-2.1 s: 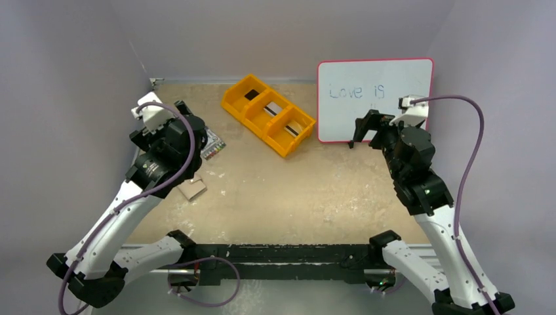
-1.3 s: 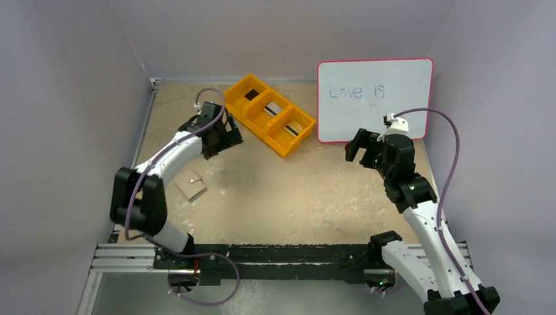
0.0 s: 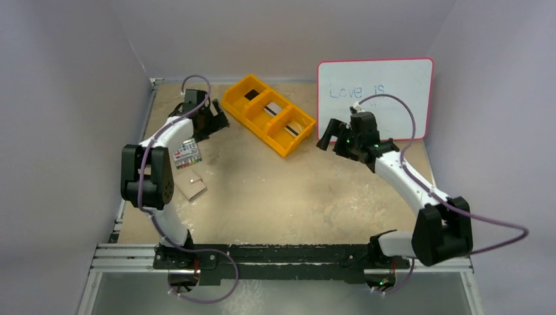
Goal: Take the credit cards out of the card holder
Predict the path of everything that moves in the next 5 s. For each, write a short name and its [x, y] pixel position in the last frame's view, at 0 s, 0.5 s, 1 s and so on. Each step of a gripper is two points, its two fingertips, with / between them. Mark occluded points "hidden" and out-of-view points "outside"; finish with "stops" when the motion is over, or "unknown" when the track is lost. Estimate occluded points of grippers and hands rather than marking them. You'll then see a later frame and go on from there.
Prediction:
yellow three-compartment bin with cards: [268, 115] [268, 115] [268, 115] [266, 117] [264, 126] [265, 141] [275, 152] stops
robot's left gripper: [210, 137]/[229, 126] [256, 112]/[276, 109] [261, 118]/[280, 116] [262, 125]/[281, 123] [263, 139]/[283, 137] [273, 153]/[293, 148] [286, 164]/[306, 159] [289, 164]/[309, 159] [291, 165]/[310, 160] [286, 167]/[306, 163] [251, 134]/[277, 125]
robot's right gripper: [318, 145]/[338, 151] [317, 146]/[339, 153] [321, 158]/[342, 165] [321, 163]/[342, 170] [319, 164]/[340, 171] [318, 164]/[339, 172] [316, 164]/[336, 171] [316, 148]/[331, 154] [311, 148]/[326, 155] [310, 146]/[325, 152] [328, 133]/[350, 138]

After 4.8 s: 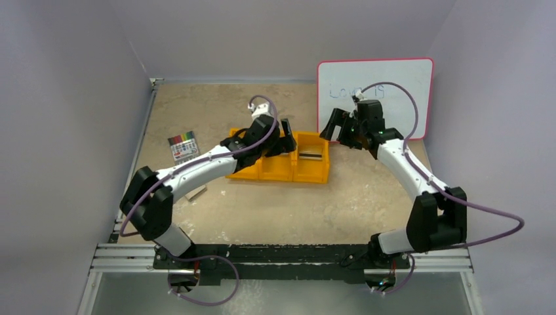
beige card holder: [190, 184] [190, 184] [190, 184] [193, 186] [196, 185] [217, 194] [240, 205] [273, 211] [282, 211] stops
robot's left gripper: [271, 148]/[295, 143] [172, 159]/[191, 137] [162, 189]/[176, 168] [179, 188]/[190, 172] [180, 185]/[189, 172] [196, 192]/[204, 182] [227, 204]/[234, 198] [265, 204]/[276, 200] [261, 199]/[281, 193] [253, 203]/[270, 194] [252, 205]/[265, 197]
robot's right gripper: [322, 136]/[342, 141] [337, 139]/[360, 145] [338, 146]/[361, 153] [338, 151]/[361, 158] [338, 156]/[361, 163] [338, 156]/[361, 163] [335, 155]/[358, 162] [326, 163]/[344, 168] [315, 186]/[328, 189] [292, 201]/[305, 202] [280, 201]/[292, 201]

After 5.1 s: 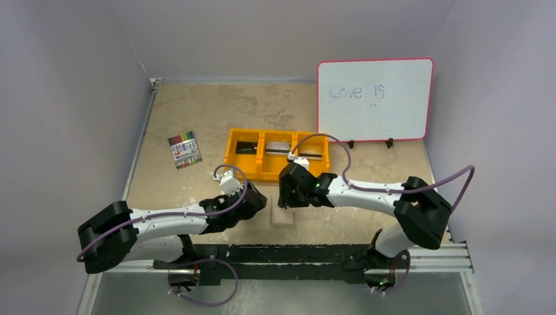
robot's left gripper: [253, 205]/[265, 198] [255, 205]/[268, 197] [261, 205]/[274, 198] [276, 204]/[285, 200] [282, 203]/[284, 203] [272, 203]/[274, 203] [268, 202]/[270, 202] [268, 202]/[269, 202] stops
robot's right gripper: [279, 203]/[291, 203] [281, 205]/[293, 205] [288, 204]/[290, 204] [291, 207]/[291, 207] [291, 206]/[291, 206] [301, 206]/[301, 206] [296, 208]/[308, 211] [278, 207]/[295, 208] [278, 212]/[292, 212] stops

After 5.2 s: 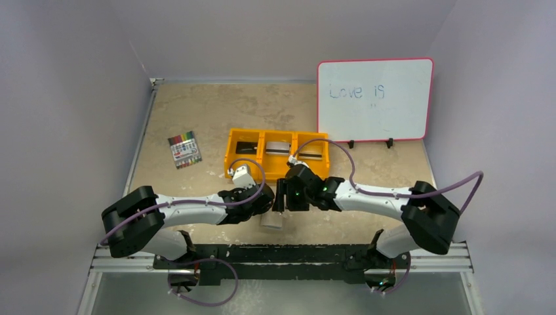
beige card holder: [272, 214] [272, 214] [272, 214] [272, 214] [273, 214] [283, 205] [283, 203] [287, 207] [293, 210] stops
robot's left gripper: [264, 201]/[265, 200] [264, 201]/[265, 200] [263, 201]/[264, 200] [263, 201]/[264, 200] [262, 201]/[264, 200] [248, 198]/[264, 190] [241, 195]/[255, 186] [264, 191]/[277, 187] [304, 206]/[312, 205] [304, 208]/[310, 207] [297, 204]/[303, 204]
robot's right gripper: [274, 209]/[288, 208] [278, 212]/[289, 211] [286, 216]/[293, 215] [290, 214]/[296, 214] [293, 213]/[293, 213] [288, 193]/[288, 193] [287, 197]/[287, 197] [315, 214]/[315, 214] [320, 207]/[320, 207] [316, 198]/[320, 200] [309, 203]/[309, 203]

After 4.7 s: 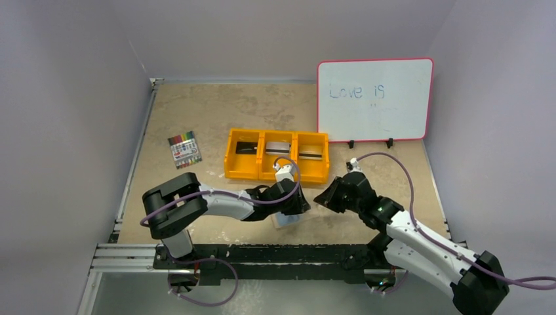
robot's left gripper: [303, 207]/[309, 206] [292, 201]/[298, 200] [268, 197]/[274, 195] [257, 197]/[263, 194] [245, 195]/[251, 192] [252, 194]/[260, 189] [273, 191]/[280, 186] [267, 200]/[275, 195] [275, 199]/[282, 193] [279, 200]/[286, 194] [292, 199]/[300, 195]
robot's right gripper: [315, 199]/[316, 200] [310, 206]/[310, 206] [298, 198]/[303, 199] [289, 211]/[296, 210] [284, 210]/[285, 210] [284, 208]/[284, 208] [285, 204]/[285, 204] [285, 205]/[285, 205] [285, 206]/[285, 206] [287, 194]/[293, 195] [316, 185]/[322, 188]

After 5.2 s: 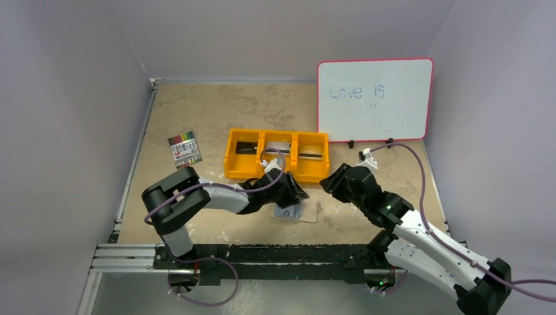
robot's left gripper: [300, 201]/[308, 197] [309, 205]/[319, 202] [317, 213]/[326, 211] [318, 199]/[328, 198] [278, 182]/[290, 179] [265, 191]/[278, 187] [263, 190]/[276, 186] [272, 196]/[285, 193] [271, 203]/[281, 201] [277, 203]/[281, 203] [278, 202]/[282, 201]
robot's right gripper: [321, 182]/[328, 186] [329, 186]/[336, 191] [333, 188]/[340, 194] [334, 186]/[341, 192] [309, 189]/[313, 190] [298, 201]/[303, 203] [296, 201]/[302, 203] [296, 201]/[300, 201] [290, 204]/[292, 204] stops

